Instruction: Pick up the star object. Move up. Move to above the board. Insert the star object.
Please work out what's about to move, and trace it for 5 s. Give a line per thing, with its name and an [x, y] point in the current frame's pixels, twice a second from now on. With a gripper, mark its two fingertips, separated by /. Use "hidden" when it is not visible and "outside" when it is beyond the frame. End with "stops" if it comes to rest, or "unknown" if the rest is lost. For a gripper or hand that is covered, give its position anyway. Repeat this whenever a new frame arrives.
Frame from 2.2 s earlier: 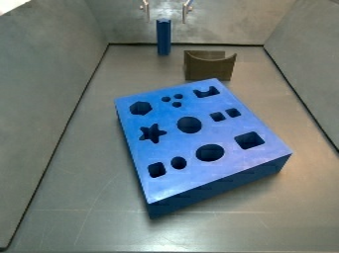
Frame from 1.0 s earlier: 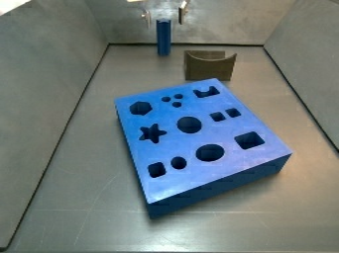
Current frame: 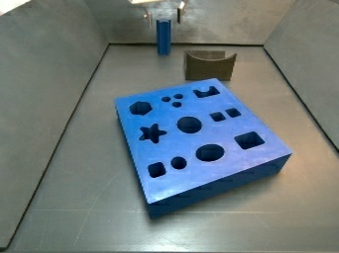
blue star peg: [164, 37] [164, 37] [163, 37] [162, 37] [161, 36] [160, 34] [164, 21] [169, 3] hidden hidden hidden
gripper: [179, 24]/[153, 29] [177, 36]/[153, 41] [176, 36]/[151, 40] [169, 37]/[158, 39] [167, 38]/[155, 40] [167, 36]/[155, 38] [171, 21]/[159, 23] outside outside outside outside

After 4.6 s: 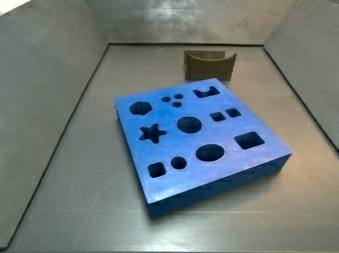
blue star peg: hidden hidden hidden hidden hidden [152, 1] [171, 26] [179, 52] [168, 70] [159, 82] [160, 95]
gripper: outside outside outside outside outside outside [196, 21]/[163, 20] [198, 50]/[168, 51] [184, 70]/[157, 73] [168, 85]/[142, 89] [176, 94]/[150, 97]

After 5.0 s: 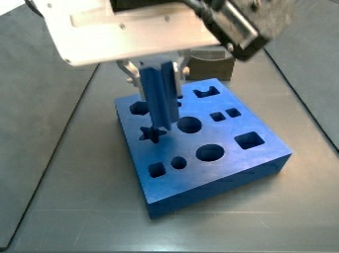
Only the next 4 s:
blue star peg: [160, 95] [155, 101] [150, 106] [148, 107] [145, 107] [148, 114] [151, 119] [155, 124] [157, 127]
blue board with shaped holes: [193, 138] [193, 138] [193, 138] [193, 138] [193, 138] [194, 138] [196, 139] [199, 141] [201, 142]
gripper: [176, 94]/[150, 97] [170, 101]/[147, 104] [166, 105]/[142, 108] [160, 105]/[136, 108] [161, 106]/[137, 108] [163, 115]/[140, 119] [164, 116]/[141, 120] [174, 121]/[151, 123] [171, 130]/[149, 129]

